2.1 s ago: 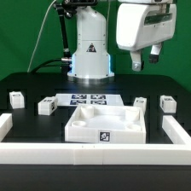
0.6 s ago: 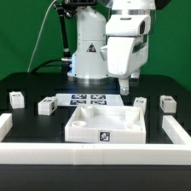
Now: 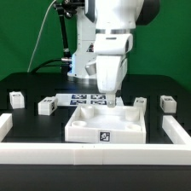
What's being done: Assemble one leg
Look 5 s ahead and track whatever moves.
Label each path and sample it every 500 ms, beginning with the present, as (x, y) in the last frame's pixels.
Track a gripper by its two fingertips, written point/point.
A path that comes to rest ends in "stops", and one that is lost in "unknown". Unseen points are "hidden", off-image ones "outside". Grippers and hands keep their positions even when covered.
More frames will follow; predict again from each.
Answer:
white square tabletop: (107, 123) (107, 123) (104, 124) (100, 125) (103, 125) (111, 127) (126, 129) (132, 130) stops
gripper: (112, 107)/(116, 98) (107, 121)/(112, 111) (109, 118)/(111, 114) (110, 116)/(110, 115) (110, 116)/(110, 115) (113, 118)/(112, 117) (124, 120)/(124, 119) (128, 122)/(128, 121) (129, 125)/(127, 118) (130, 127)/(126, 117) (132, 120)/(129, 110)

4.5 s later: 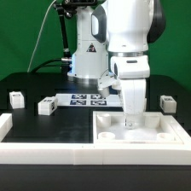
gripper: (130, 127)/(126, 117) (132, 120)/(129, 110) (138, 95)/(137, 90) (131, 96)/(142, 91) (142, 96)/(163, 92) (152, 95)/(176, 93) (152, 94)/(176, 92) (158, 93)/(182, 92) (155, 102)/(179, 102) (155, 103)/(177, 103) (161, 103)/(171, 103)

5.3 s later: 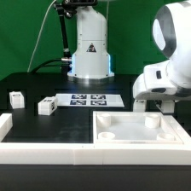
white table leg with tags: (166, 104) (161, 87) (167, 86) (166, 83) (164, 80) (163, 78) (161, 77) (169, 82) (169, 86) (170, 98) (171, 111)
gripper: (161, 103)/(171, 103) (156, 88)/(166, 88) (162, 86)/(173, 86) (154, 78)/(166, 77) (157, 76)/(169, 74) (155, 74)/(167, 73) (155, 74)/(167, 73) (162, 79)/(176, 78) (162, 82)/(176, 81) (161, 90)/(175, 89) (162, 110)/(175, 109)

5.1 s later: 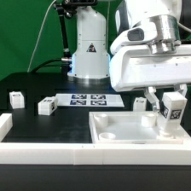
white table leg with tags: (171, 114) (166, 118) (163, 120) (163, 119) (163, 119) (163, 119) (163, 119) (163, 119) (164, 119) (165, 119) (167, 120)
gripper: (162, 111)/(176, 109) (160, 116)/(174, 115) (155, 118)/(169, 116) (146, 119)/(177, 116) (147, 109)/(178, 106) (150, 100)/(181, 97) (153, 106)/(184, 99) (148, 114)/(179, 107) (157, 112)/(171, 109) (158, 111)/(174, 110) (160, 110)/(174, 113)

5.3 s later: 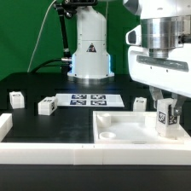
gripper: (162, 110)/(173, 114) (157, 109)/(185, 116) (154, 113)/(189, 112) (151, 115)/(185, 111) (161, 114)/(176, 112) (161, 114)/(177, 115) (162, 114)/(174, 117) (163, 114)/(172, 118) (154, 113)/(187, 118) (153, 115)/(189, 115) (160, 116)/(182, 115)

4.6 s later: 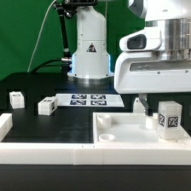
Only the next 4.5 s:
gripper: (153, 116)/(189, 115) (159, 116)/(181, 115) (160, 116)/(176, 117) (163, 115)/(173, 119) (167, 115)/(172, 119) (163, 113)/(181, 121) (156, 115)/(188, 119) (152, 117)/(189, 117) (161, 117)/(178, 117) (161, 117)/(177, 118)

